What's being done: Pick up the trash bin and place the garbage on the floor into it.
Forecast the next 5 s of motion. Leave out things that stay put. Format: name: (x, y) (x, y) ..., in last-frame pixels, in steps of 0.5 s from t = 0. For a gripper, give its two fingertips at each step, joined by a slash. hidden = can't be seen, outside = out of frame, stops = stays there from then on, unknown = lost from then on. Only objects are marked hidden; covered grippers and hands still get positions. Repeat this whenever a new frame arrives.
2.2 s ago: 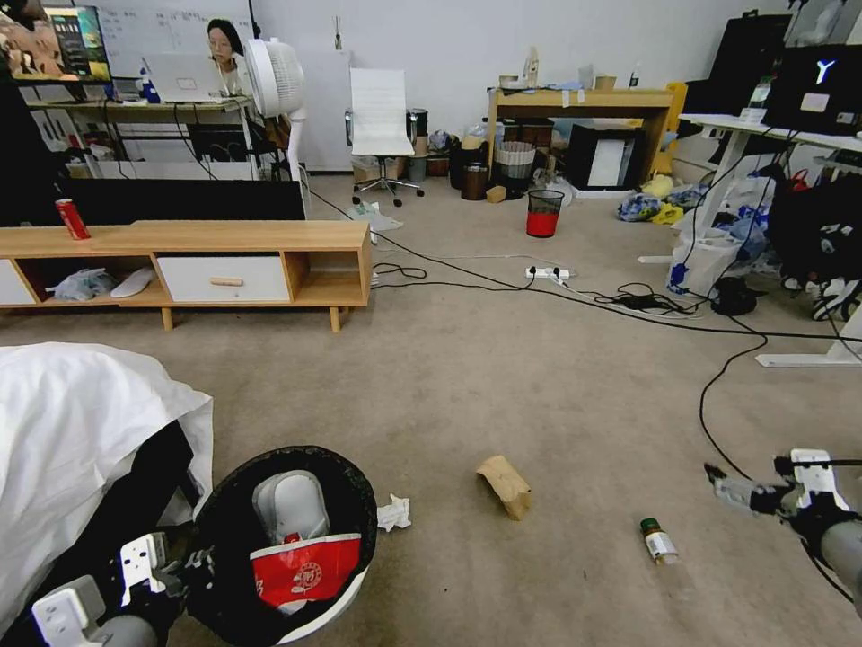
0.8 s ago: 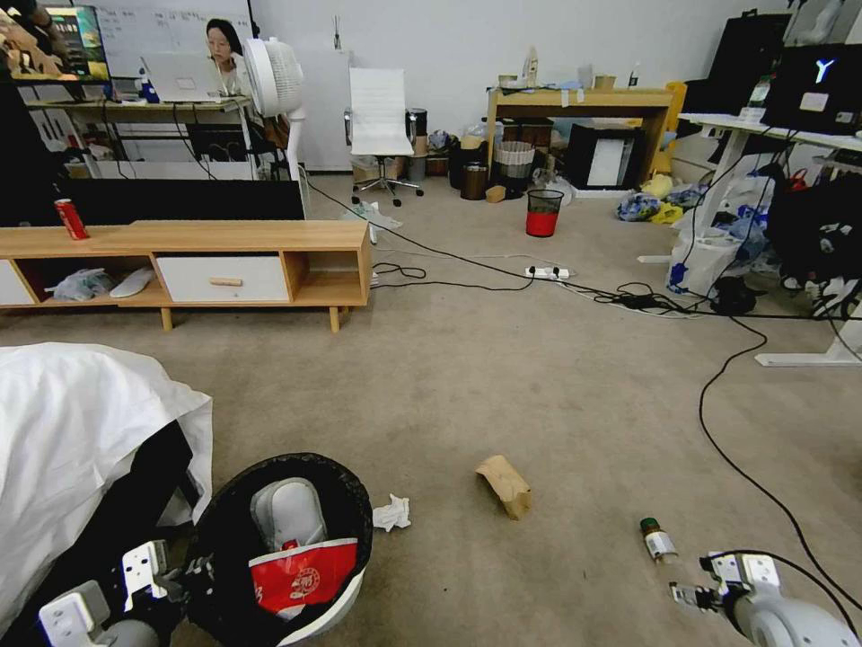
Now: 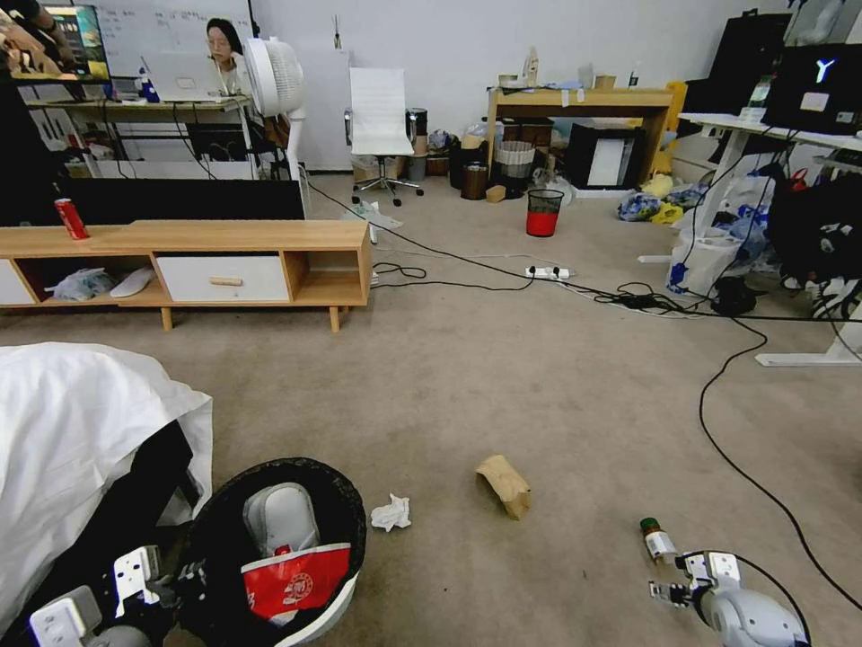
white trash bin with black liner: (271, 558) (268, 559) (269, 560) (269, 561) (271, 558) (279, 554) (289, 529) (297, 520) stops
plastic bottle with green cap: (661, 549) (657, 549) (660, 550) (663, 551) (679, 553) (659, 464) (541, 331) (351, 337) (295, 390) (277, 447) (288, 462)
left gripper: (220, 574)/(207, 582) (217, 576)/(205, 584) (218, 577)/(205, 585) (218, 578)/(206, 586) (220, 574)/(207, 582) (226, 569)/(214, 577) (236, 542)/(224, 550) (245, 531)/(233, 539) stops
right gripper: (649, 584)/(679, 559) (637, 576)/(667, 553) (649, 576)/(671, 559) (661, 576)/(676, 565) (677, 576)/(692, 566) (656, 491)/(675, 483) (530, 364)/(565, 358) (349, 380)/(392, 365) (301, 432)/(338, 408) (289, 484)/(318, 451) (301, 497)/(326, 463)

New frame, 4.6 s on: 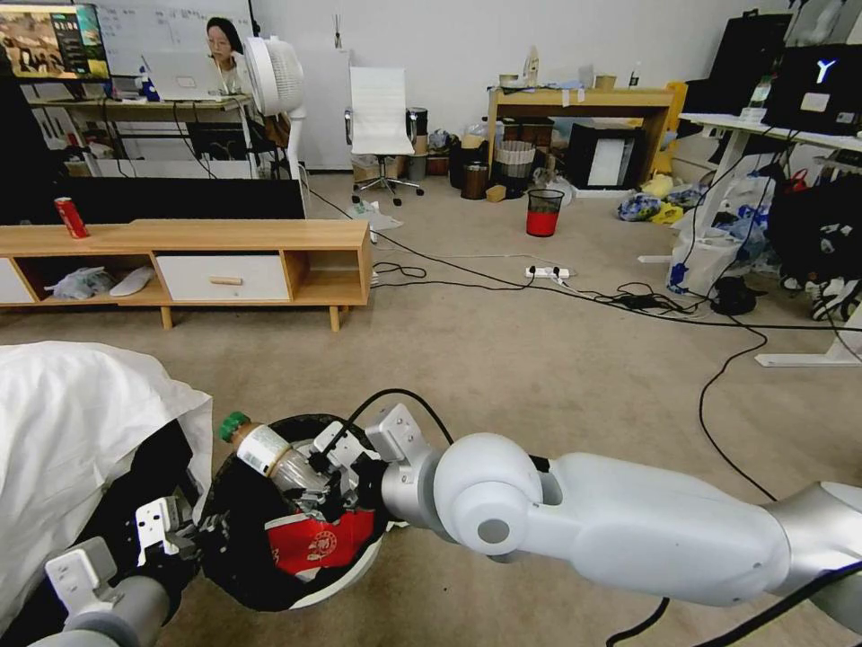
white trash bin with black liner: (295, 514) (296, 515) (293, 517) (289, 520) (285, 523) (275, 531) (265, 539) stops
plastic bottle with green cap: (273, 458) (291, 463) (296, 473) (298, 485) (299, 497) (288, 504) (277, 511) stops
brown paper bag: hidden hidden hidden hidden (505, 487) (505, 487) (505, 487) (521, 491) (538, 494) (548, 497) (553, 502)
crumpled white tissue: (392, 514) (392, 514) (392, 514) (392, 514) (392, 514) (392, 514) (392, 514) (407, 512) (421, 511) (429, 511) (433, 515)
left gripper: (242, 524)/(230, 532) (244, 527)/(231, 535) (241, 529)/(229, 537) (238, 531)/(226, 539) (234, 534)/(222, 542) (222, 543)/(210, 551) (210, 553)/(198, 561) stops
right gripper: (287, 495)/(314, 460) (305, 497)/(328, 464) (325, 444)/(358, 413) (345, 378)/(392, 347) (365, 311)/(426, 282) (525, 287)/(597, 269) (684, 263)/(768, 256) (691, 285)/(775, 278) (699, 307)/(782, 300) (700, 319)/(782, 313) (698, 325)/(779, 318)

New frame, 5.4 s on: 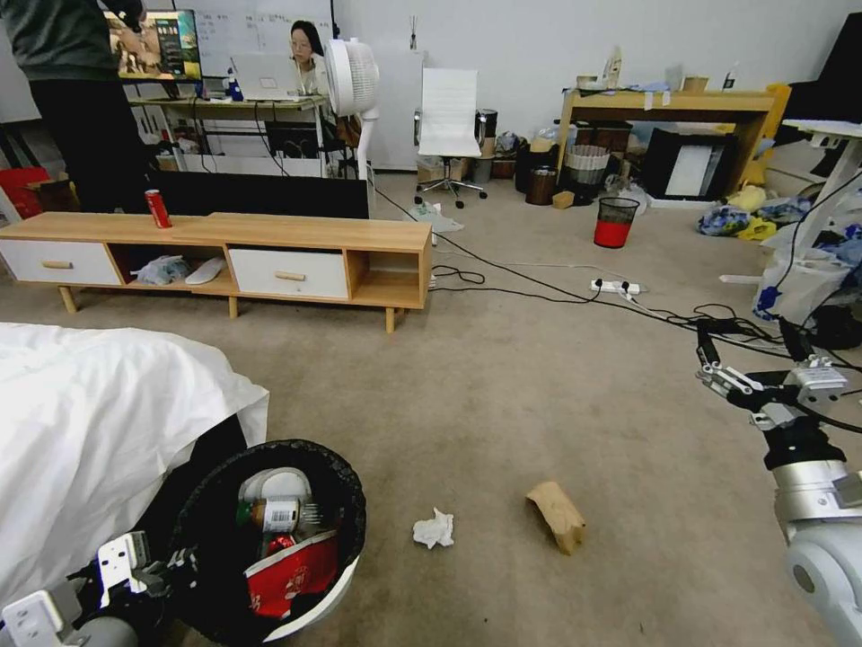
brown paper bag: (556, 516) (562, 534) (567, 553) (567, 553) (567, 553) (566, 553) (564, 553) (562, 554) (556, 556) (548, 558) (543, 537)
crumpled white tissue: (434, 530) (433, 549) (432, 569) stops
right gripper: (700, 323)/(780, 317) (696, 328)/(776, 319) (691, 332)/(773, 322) (635, 369)/(701, 363) (568, 470)/(613, 450) (551, 511)/(586, 486) (548, 532)/(576, 505) (545, 554)/(566, 525) (539, 560)/(556, 532) (532, 562)/(546, 536) (532, 541)/(544, 519)

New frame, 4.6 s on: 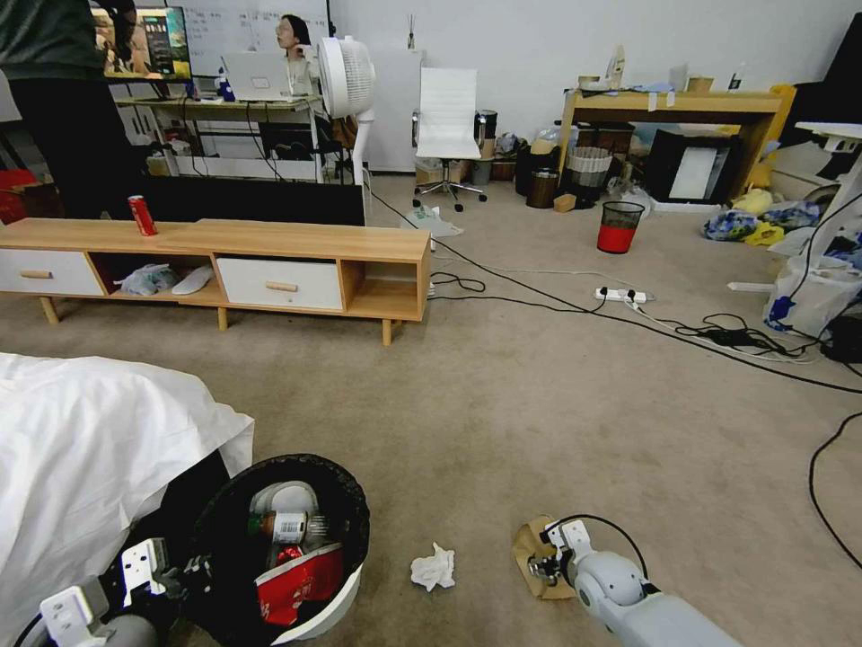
white trash bin with black liner: (279, 553) (280, 550) (281, 547) (283, 545) (285, 536) (286, 528) stops
plastic bottle with green cap: (290, 527) (290, 524) (291, 521) (292, 518) hidden hidden hidden hidden (302, 497) hidden hidden
brown paper bag: (547, 558) (542, 532) (538, 505) (533, 479) (443, 483) (352, 487) (261, 492) (298, 511) (322, 507) (312, 504) (309, 512)
left gripper: (226, 566)/(214, 574) (227, 563)/(215, 571) (228, 560)/(216, 568) (229, 557)/(217, 565) (231, 549)/(219, 557) (233, 541)/(220, 549) stops
right gripper: (531, 562)/(544, 536) (533, 535)/(544, 515) (535, 508)/(544, 493) (537, 481)/(544, 472) (445, 481)/(453, 472) (352, 481)/(362, 473) (260, 481)/(271, 473) (294, 500)/(303, 492) (320, 497)/(329, 490) (314, 495)/(322, 488) (305, 491)/(322, 474)

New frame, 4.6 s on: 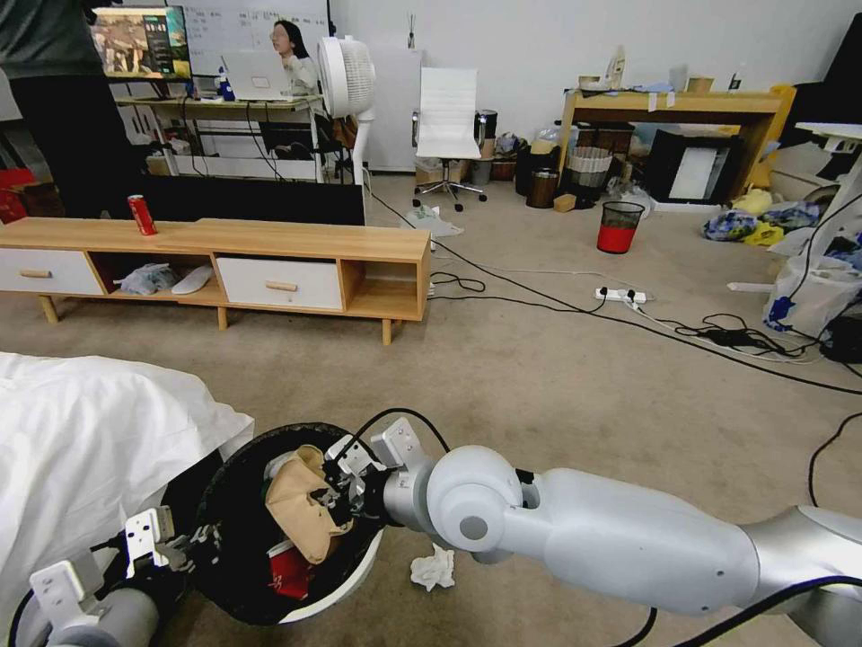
white trash bin with black liner: (290, 524) (289, 525) (289, 525) (288, 526) (274, 535) (245, 541) (222, 546) (228, 546) (237, 545) stops
plastic bottle with green cap: hidden hidden hidden (299, 497) (283, 505) (258, 512) (237, 518) (242, 518) (252, 516) stops
brown paper bag: (308, 504) (309, 514) (309, 523) (310, 532) (294, 540) (269, 543) (250, 546) (255, 547) (264, 546) stops
left gripper: (236, 536)/(224, 545) (235, 537)/(223, 545) (235, 537)/(223, 545) (234, 538)/(222, 546) (217, 546)/(205, 554) (188, 554)/(176, 562) (166, 562)/(154, 570) (172, 561)/(160, 569) (182, 559)/(170, 567) stops
right gripper: (311, 495)/(319, 488) (303, 491)/(323, 471) (296, 487)/(327, 454) (288, 483)/(331, 437) (387, 329)/(438, 305) (504, 291)/(563, 268) (495, 385)/(548, 357) (451, 491)/(492, 457) (415, 577)/(443, 536) (418, 587)/(438, 544) (447, 583)/(458, 542)

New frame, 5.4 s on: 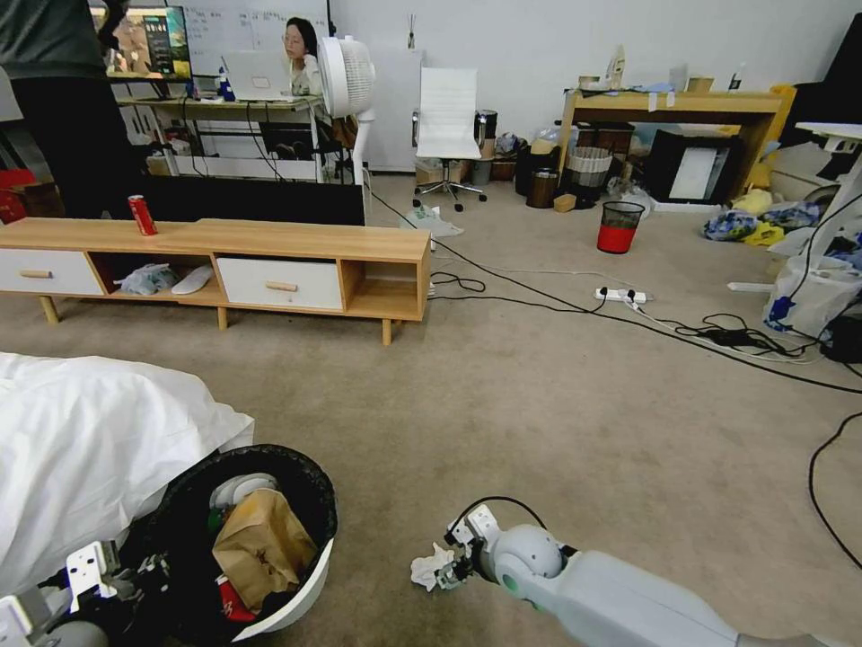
white trash bin with black liner: (237, 549) (239, 549) (240, 549) (241, 550) (242, 551) (243, 552) (246, 551) (250, 550) (255, 548) (262, 544) (268, 542)
plastic bottle with green cap: (250, 522) (252, 522) (254, 522) (255, 523) (256, 525) (257, 527) (259, 524) (263, 523) (267, 521) (274, 518) (280, 515)
brown paper bag: (264, 550) (266, 550) (267, 550) (268, 552) (269, 553) (270, 554) (272, 552) (274, 551) (278, 548) (285, 545) (291, 544)
crumpled white tissue: (432, 569) (432, 569) (432, 569) (433, 569) (434, 569) (434, 570) (437, 574) (447, 576) (455, 549) (448, 476) (397, 423)
left gripper: (183, 565)/(171, 573) (185, 565)/(173, 573) (186, 565)/(174, 573) (188, 566)/(175, 574) (189, 568)/(176, 576) (190, 570)/(177, 578) (192, 567)/(180, 576) (196, 565)/(184, 574) (202, 563)/(189, 571) (208, 558)/(196, 566) (214, 555)/(202, 563)
right gripper: (435, 576)/(450, 539) (428, 579)/(441, 544) (420, 582)/(431, 547) (413, 581)/(422, 547) (416, 588)/(424, 553) (419, 580)/(424, 563) (426, 578)/(429, 568) (436, 578)/(439, 570) (446, 551)/(449, 542) (440, 477)/(444, 468) (389, 421)/(394, 412)

